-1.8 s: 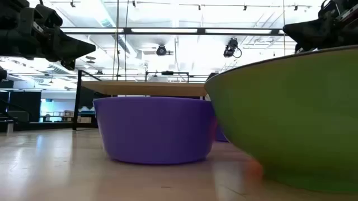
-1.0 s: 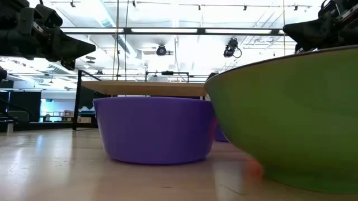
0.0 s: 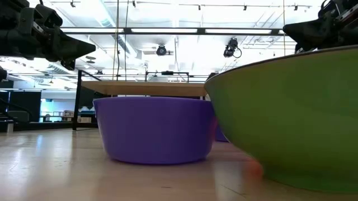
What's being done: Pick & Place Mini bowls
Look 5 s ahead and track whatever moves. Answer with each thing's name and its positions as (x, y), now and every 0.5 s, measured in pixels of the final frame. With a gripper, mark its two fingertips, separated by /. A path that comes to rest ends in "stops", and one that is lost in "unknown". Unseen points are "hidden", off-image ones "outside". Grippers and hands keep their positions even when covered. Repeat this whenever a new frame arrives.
green bowl: hidden hidden hidden hidden hidden hidden hidden (182, 64) (183, 59) (187, 71) (190, 80)
robot's left gripper: (95, 50)/(95, 49) (92, 21)/(92, 21) (108, 8)/(108, 8) (155, 47)/(154, 45) (159, 73)/(145, 71) (158, 112)/(147, 114) (162, 106)/(162, 107) (179, 54)/(179, 54) (187, 51)/(187, 51) (191, 69)/(191, 69) (192, 74)/(192, 74)

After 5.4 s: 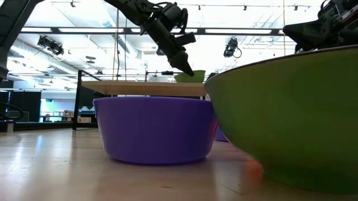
purple bowl: (156, 130) (156, 130) (156, 130) (156, 130) (156, 130) (157, 129) (158, 129) (159, 129) (146, 94) (149, 45) (151, 56)
robot's left gripper: (193, 73)/(193, 74) (193, 70)/(194, 72) (182, 45)/(183, 45) (180, 66)/(179, 65) (147, 29)/(143, 23) (111, 37)/outside (147, 99)/(132, 99) (140, 108)/(133, 109) (142, 99)/(141, 99) (157, 14)/(157, 13) (156, 52)/(156, 52)

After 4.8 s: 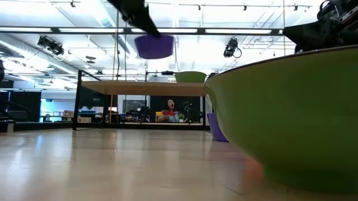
purple bowl: (154, 46) (145, 70) (153, 79) stops
purple bowl: (237, 127) (237, 127) (237, 127) (237, 127) (237, 127) (237, 127) (237, 127) (237, 127) (237, 127) (235, 127) (230, 127)
robot's left gripper: (160, 38)/(160, 38) (152, 61)/(152, 61) (159, 73)/(159, 73) (159, 73)/(160, 73) (161, 62)/(163, 61) (178, 41)/(177, 38) (209, 51)/(207, 47) (234, 95)/(221, 104) (247, 100)/(230, 116) (250, 114)/(233, 130) (248, 116)/(235, 128)

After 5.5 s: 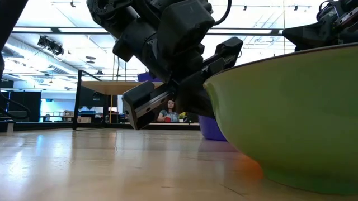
orange bowl: hidden (258, 56) (169, 43) (127, 64) (114, 76) (117, 79) stops
robot's left gripper: (243, 122)/(242, 122) (233, 57)/(233, 58) (150, 27)/(150, 27) (119, 60)/(119, 59) (120, 75)/(120, 75) (123, 76)/(123, 76) (122, 68)/(125, 68) (135, 41)/(135, 37) (126, 42)/(126, 39) (130, 77)/(130, 76) (132, 94)/(133, 93)
robot's right gripper: (283, 32)/(282, 33) (283, 33)/(282, 34) (283, 33)/(282, 34) (283, 33)/(282, 34) (283, 33)/(282, 34) (283, 33)/(282, 34) (283, 33)/(282, 34) (283, 32)/(282, 33) (290, 8)/(289, 9) (270, 45)/(269, 47) (335, 68)/(318, 79)

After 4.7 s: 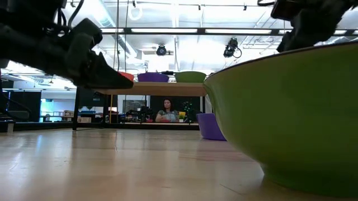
green bowl: hidden hidden hidden hidden (206, 39) (194, 56) (192, 64) (192, 70) (192, 72) stops
robot's left gripper: (132, 86)/(132, 85) (132, 94)/(133, 93) (133, 92)/(133, 91) (133, 91)/(133, 90) (133, 91)/(133, 89) (134, 90)/(134, 88) stops
robot's right gripper: (287, 58)/(283, 64) outside/(339, 98) (347, 116)/(341, 116) (304, 36)/(303, 36) (200, 29)/(199, 29) (192, 52)/(192, 52) (194, 61)/(194, 61) (193, 67)/(193, 67) (194, 69)/(194, 69) stops

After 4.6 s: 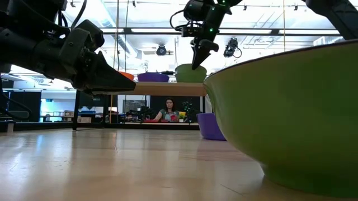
robot's left gripper: (134, 88)/(135, 86) (134, 88)/(135, 86) (134, 88)/(135, 86) (135, 86)/(135, 84) (135, 85)/(136, 84) (136, 84)/(136, 82) (136, 82)/(137, 79) (168, 63)/(168, 62) (200, 67)/(195, 65) (219, 99)/(212, 102) (216, 116)/(212, 119)
robot's right gripper: (193, 70)/(193, 69) (192, 71)/(191, 71) (193, 65)/(192, 64) (192, 66)/(192, 66) (189, 65)/(189, 65) (189, 65)/(189, 65) (190, 57)/(190, 57) (228, 29)/(228, 29) (258, 44)/(258, 44) stops

